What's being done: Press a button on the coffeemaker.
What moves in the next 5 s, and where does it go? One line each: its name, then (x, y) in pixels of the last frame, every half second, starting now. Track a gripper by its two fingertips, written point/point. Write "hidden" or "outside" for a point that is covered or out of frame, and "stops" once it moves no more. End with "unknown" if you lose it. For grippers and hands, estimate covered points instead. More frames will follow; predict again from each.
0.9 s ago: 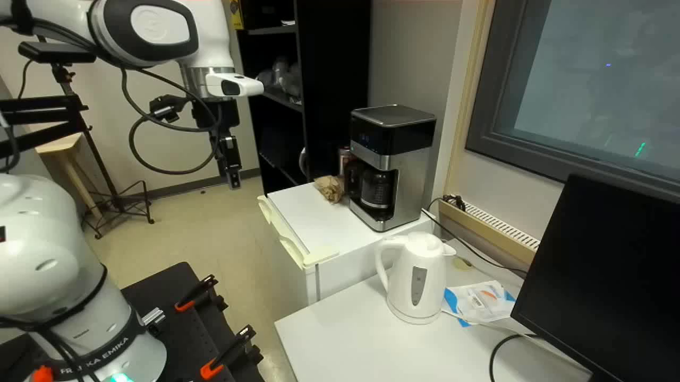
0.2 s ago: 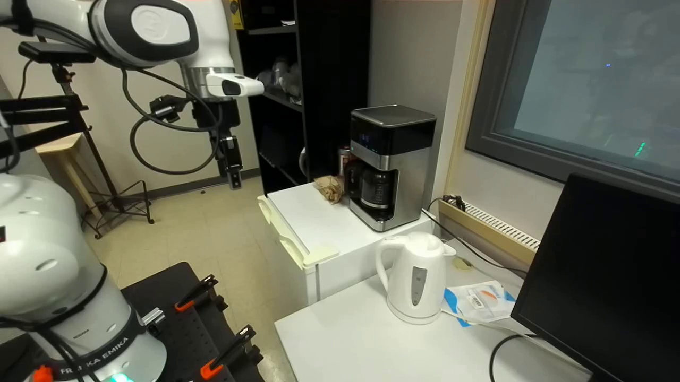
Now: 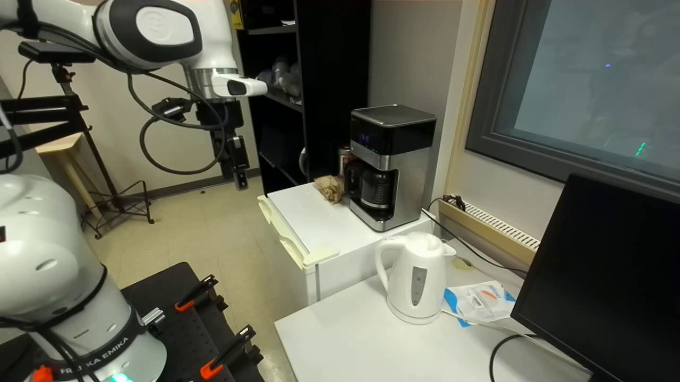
gripper: (245, 189)/(232, 180) (289, 183)/(264, 185) (329, 174)/(306, 184) (343, 165)/(337, 170) (351, 160)/(350, 161) (357, 159)/(356, 160) (359, 157)/(359, 157) (362, 156)/(362, 157) (365, 155)/(365, 155) stops

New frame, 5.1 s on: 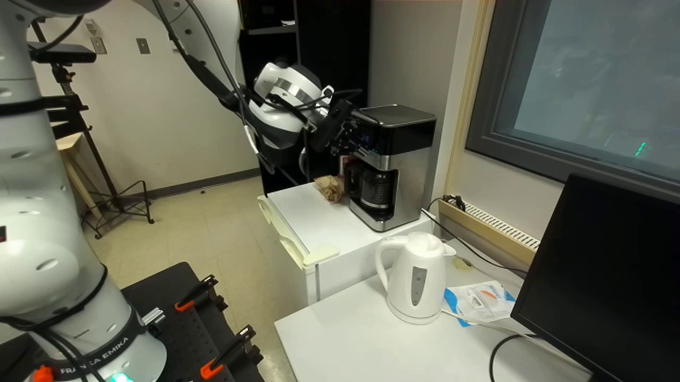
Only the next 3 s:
gripper: (367, 153)/(367, 153) (367, 152)/(367, 153) (367, 153)/(367, 153) (367, 152)/(366, 152) (358, 148)/(358, 149) (343, 153)/(343, 154) (330, 158)/(329, 159)

